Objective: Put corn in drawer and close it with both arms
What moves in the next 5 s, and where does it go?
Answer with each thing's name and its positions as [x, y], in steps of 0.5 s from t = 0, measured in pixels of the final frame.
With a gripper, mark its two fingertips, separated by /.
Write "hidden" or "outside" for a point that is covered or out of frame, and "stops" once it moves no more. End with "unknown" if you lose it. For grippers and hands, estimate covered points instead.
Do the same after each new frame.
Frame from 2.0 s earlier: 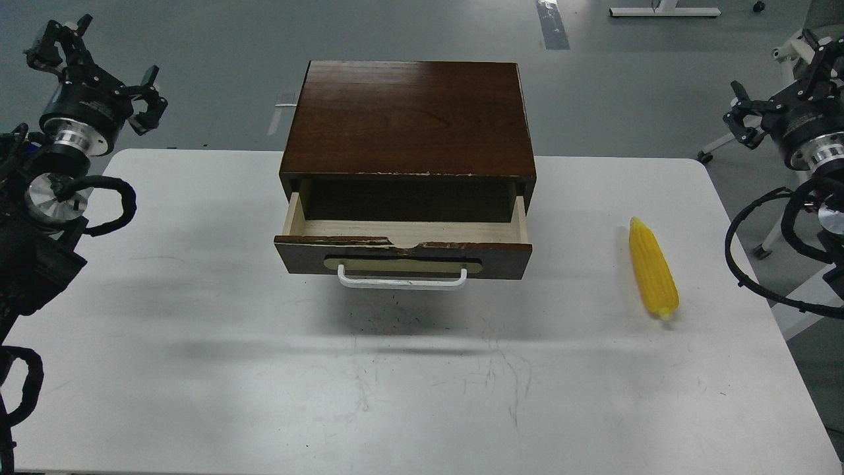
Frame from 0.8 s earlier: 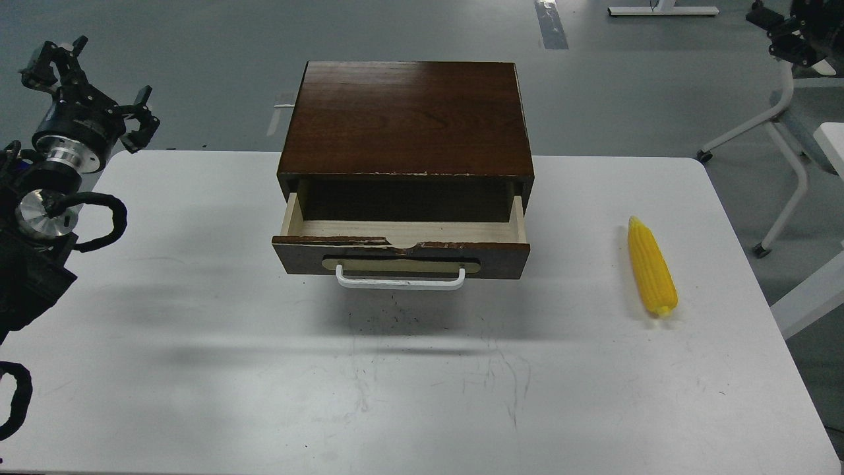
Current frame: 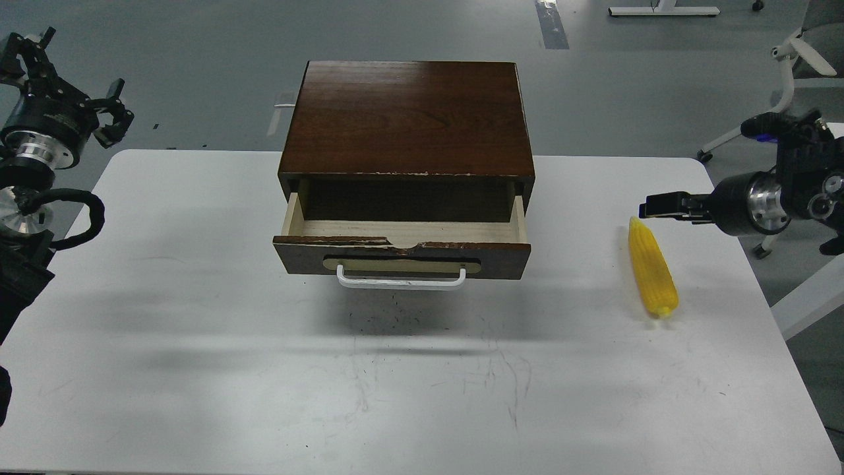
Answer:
yellow corn cob: [653, 269] [653, 269] [645, 259] [594, 122] [433, 102] [395, 189] [393, 213] [411, 222] [418, 222] stops
robot's left gripper: [37, 21]/[105, 66] [38, 29]/[105, 74] [19, 25]/[90, 69] [18, 27]/[88, 72] [14, 24]/[80, 74] [8, 22]/[76, 71] outside/[63, 68] outside/[55, 66] outside/[33, 37] outside [442, 5]/[429, 29]
robot's right gripper: [647, 198]/[696, 206] [637, 250]/[677, 256] [641, 257]/[650, 258] [643, 97]/[647, 97] [468, 93]/[471, 89] [417, 188]/[418, 175] [415, 229]/[415, 190] [413, 224]/[414, 181] outside outside outside

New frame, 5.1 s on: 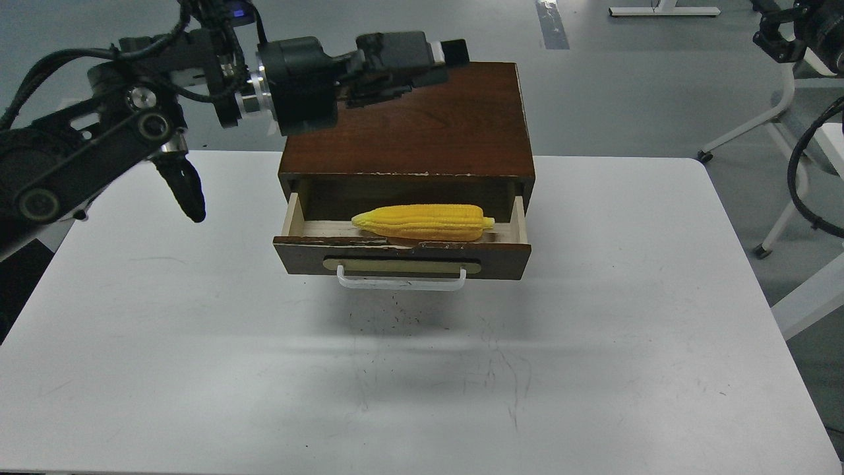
yellow corn cob: [423, 222] [423, 222] [423, 222] [423, 222] [423, 222] [423, 222] [422, 219] [419, 210] [419, 205] [417, 202] hidden
wooden drawer with white handle: [404, 235] [404, 235] [404, 235] [404, 235] [404, 235] [404, 235] [403, 233] [403, 222] [404, 213] [405, 207] [406, 201]
robot's left gripper: [475, 49]/[460, 61] [512, 270]/[511, 269] [462, 312]/[462, 312] [442, 288]/[442, 288] [427, 280]/[427, 280] [424, 283]/[424, 283] [413, 277]/[413, 277] [398, 256]/[398, 256] [386, 241]/[386, 241] [377, 226]/[377, 226] [378, 219]/[378, 219]
robot's right gripper: outside [836, 44]/[760, 82] [826, 64]/[750, 94] [824, 66]/[749, 96] [823, 65]/[748, 95] [826, 65]/[751, 95] [822, 63]/[748, 93] [828, 61]/[752, 91] stops

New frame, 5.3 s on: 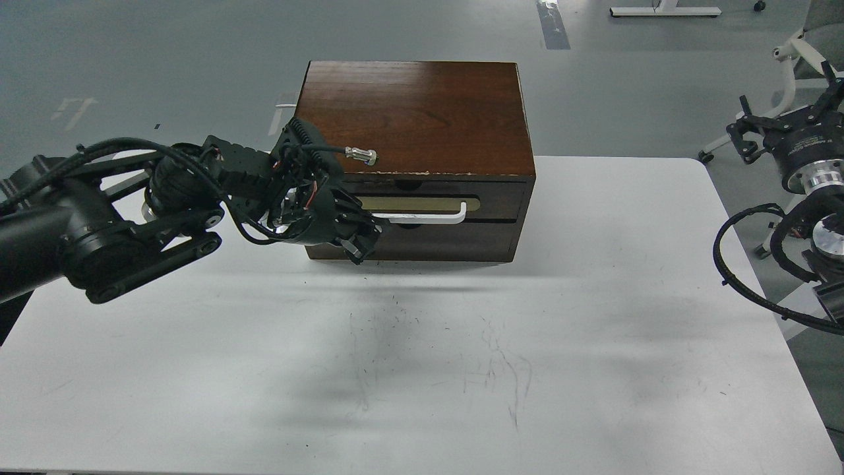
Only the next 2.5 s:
robot's left gripper: [386, 218]/[386, 218] [438, 197]/[438, 197] outside/[311, 1] outside/[136, 46] [86, 59]/[148, 102] unknown
robot's right gripper: [833, 57]/[756, 87] [837, 57]/[760, 88] [841, 50]/[763, 81] [824, 37]/[749, 75] [812, 52]/[739, 87] unknown

